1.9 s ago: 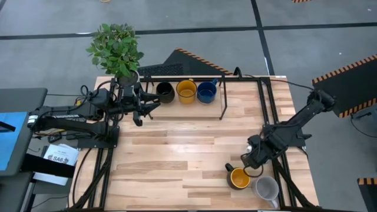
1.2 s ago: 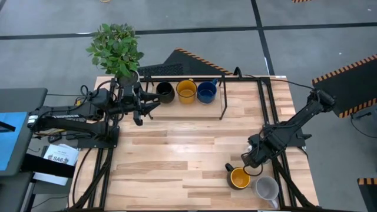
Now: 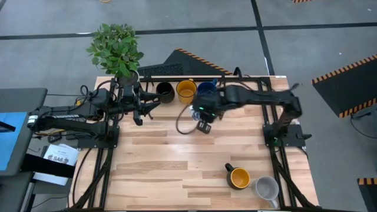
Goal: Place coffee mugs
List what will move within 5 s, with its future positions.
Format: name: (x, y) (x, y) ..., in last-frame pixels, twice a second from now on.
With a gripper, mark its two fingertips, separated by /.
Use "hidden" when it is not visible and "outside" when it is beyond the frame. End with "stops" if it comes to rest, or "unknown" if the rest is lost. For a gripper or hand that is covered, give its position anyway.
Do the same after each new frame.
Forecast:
blue and white patterned mug: (199, 112) (203, 108) (206, 105) stops
robot's right gripper: (202, 118)/(202, 118) (205, 114)/(205, 113) (208, 109)/(208, 108) (208, 111)/(209, 109) (208, 110)/(209, 108) (208, 109)/(209, 106) (208, 111)/(210, 105) (209, 111)/(211, 104) (214, 118)/(216, 112) (208, 123)/(210, 118) (206, 121)/(208, 116)

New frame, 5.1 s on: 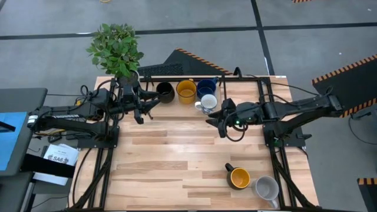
dark mug with yellow interior: (238, 178) (238, 178) (238, 178) (222, 160) (195, 130) (185, 116) (186, 111) (186, 108) stops
robot's right gripper: (206, 121)/(208, 116) (235, 162)/(238, 158) (242, 176)/(246, 171) (234, 170)/(235, 169) (193, 126)/(194, 125) (190, 109)/(190, 108) (192, 102)/(192, 102) (191, 103)/(192, 101) (191, 101)/(193, 99) stops

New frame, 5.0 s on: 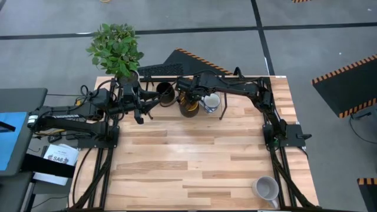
light gray mug: (266, 189) (266, 189) (266, 189) (266, 189) (266, 189) (266, 189) (266, 189) (246, 173) (226, 156) (210, 147) (196, 140)
robot's right gripper: (189, 100)/(193, 96) (190, 97)/(194, 93) (201, 108)/(203, 102) (212, 134)/(213, 129) (210, 133)/(211, 129) (254, 177)/(257, 174) (267, 190)/(272, 186) (254, 183)/(259, 179) (223, 157)/(227, 153) (188, 141)/(191, 137) (205, 131)/(208, 127)

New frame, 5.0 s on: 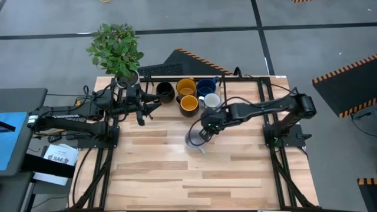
light gray mug: (196, 140) (196, 141) (194, 143) (186, 147) (184, 148) (184, 148) (176, 141) (162, 114) (163, 110) stops
robot's left gripper: (160, 97)/(161, 103) (160, 97)/(161, 103) (160, 97)/(161, 103) (160, 97)/(161, 103) (170, 124)/(172, 129) (176, 138)/(179, 143) (170, 140)/(171, 141) (154, 106)/(154, 106) (159, 103)/(159, 103) (156, 98)/(159, 100) (164, 90)/(167, 92)
robot's right gripper: (205, 131)/(208, 127) (200, 141)/(204, 137) (195, 139)/(198, 137) (182, 132)/(187, 128) (217, 114)/(222, 109) (218, 113)/(223, 108) (218, 116)/(222, 111) (217, 116)/(222, 111) stops

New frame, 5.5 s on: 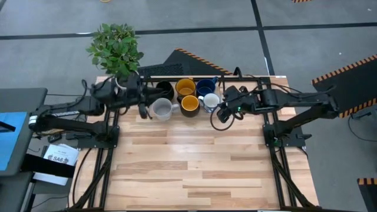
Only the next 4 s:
robot's left gripper: (162, 89)/(163, 92) (156, 107)/(156, 107) (146, 114)/(146, 114) (147, 118)/(147, 118) (151, 125)/(151, 125) stops
robot's right gripper: (217, 105)/(222, 100) (216, 107)/(221, 102) (216, 111)/(219, 108) (220, 122)/(220, 122) (224, 121)/(224, 121) (233, 126)/(233, 126) stops

